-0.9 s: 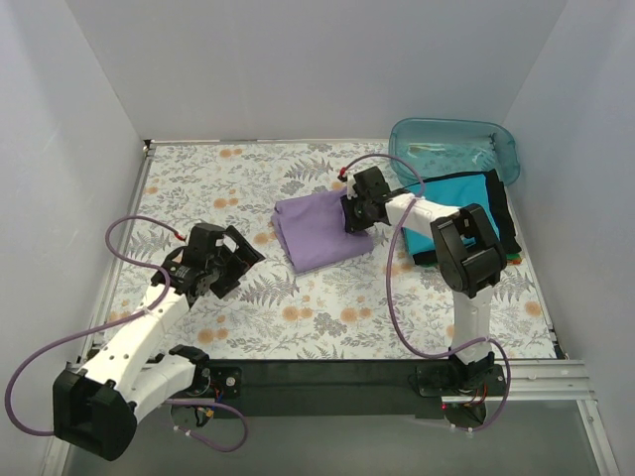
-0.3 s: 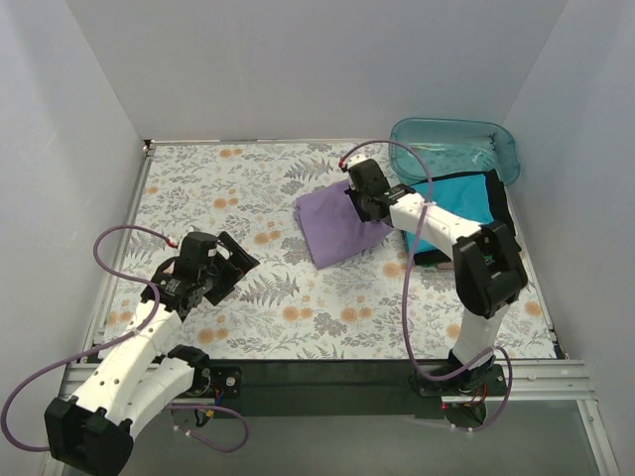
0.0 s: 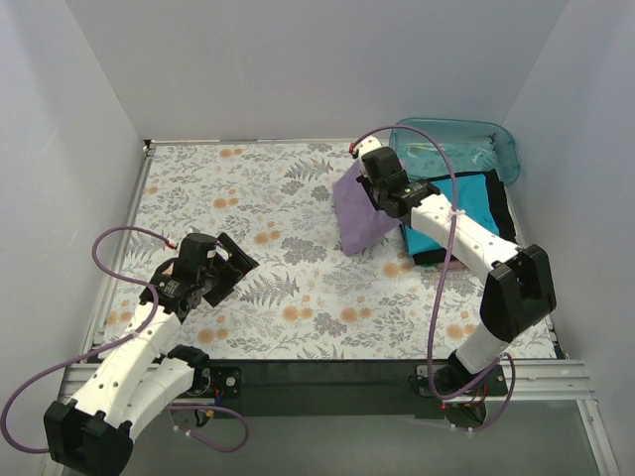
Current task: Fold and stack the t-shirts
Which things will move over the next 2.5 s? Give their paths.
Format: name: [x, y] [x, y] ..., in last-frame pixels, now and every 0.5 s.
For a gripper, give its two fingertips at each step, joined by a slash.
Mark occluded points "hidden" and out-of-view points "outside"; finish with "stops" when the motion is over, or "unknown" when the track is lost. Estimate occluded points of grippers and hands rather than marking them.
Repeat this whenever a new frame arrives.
folded purple t-shirt: [368, 207] [392, 206] [432, 195] [446, 204] [452, 209] [452, 209]
robot's left gripper: [232, 288]/[256, 262] [232, 287]/[256, 262] [232, 287]/[257, 263] [231, 288]/[256, 263] [219, 270]/[244, 243] unknown
robot's right gripper: [383, 192]/[383, 192] [406, 185]/[406, 185] [460, 183]/[460, 183] [469, 200]/[505, 199] [456, 215]/[492, 222] unknown

